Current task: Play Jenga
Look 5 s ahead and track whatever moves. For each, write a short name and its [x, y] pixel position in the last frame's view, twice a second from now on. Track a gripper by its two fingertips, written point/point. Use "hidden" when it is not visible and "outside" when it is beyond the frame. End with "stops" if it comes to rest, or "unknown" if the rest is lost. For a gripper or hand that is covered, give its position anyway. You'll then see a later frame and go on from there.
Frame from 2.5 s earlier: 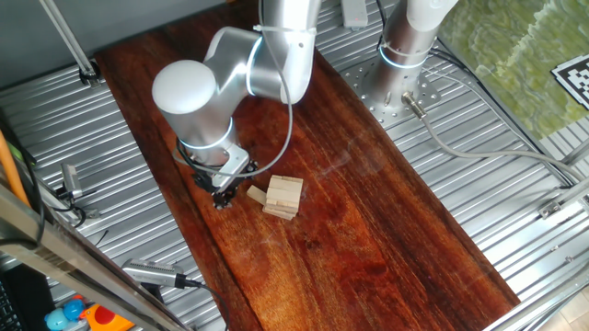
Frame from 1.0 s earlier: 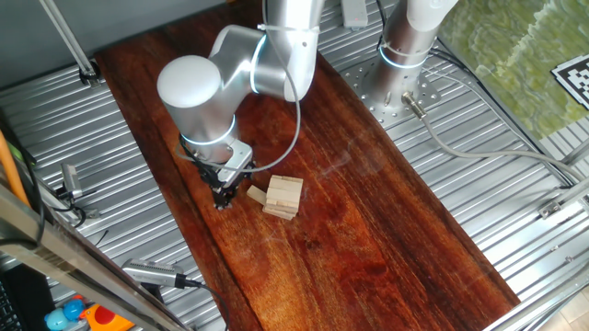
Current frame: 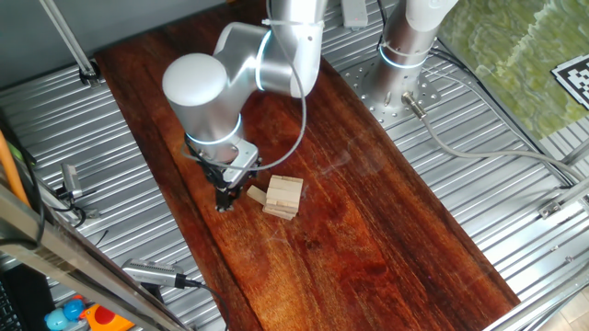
gripper: [254, 176]/[231, 207] [254, 176]/[232, 207] [257, 175]/[235, 206] [259, 178]/[237, 210] [259, 182]/[240, 210] [259, 184]/[242, 209] [261, 183]/[244, 207] [261, 185]/[247, 204] [260, 187]/[248, 203] [257, 192]/[251, 199] [257, 192]/[252, 199]

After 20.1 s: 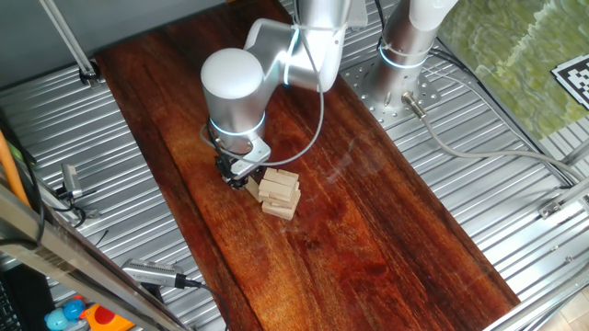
gripper: [250, 181]/[244, 186] [250, 181]/[244, 186] [250, 181]/[244, 187] [247, 183]/[242, 189] [247, 182]/[242, 188] [247, 183]/[242, 189] [246, 183]/[241, 189] [246, 183]/[241, 189] [244, 182]/[239, 188] [241, 179]/[236, 186] [237, 178]/[233, 184]

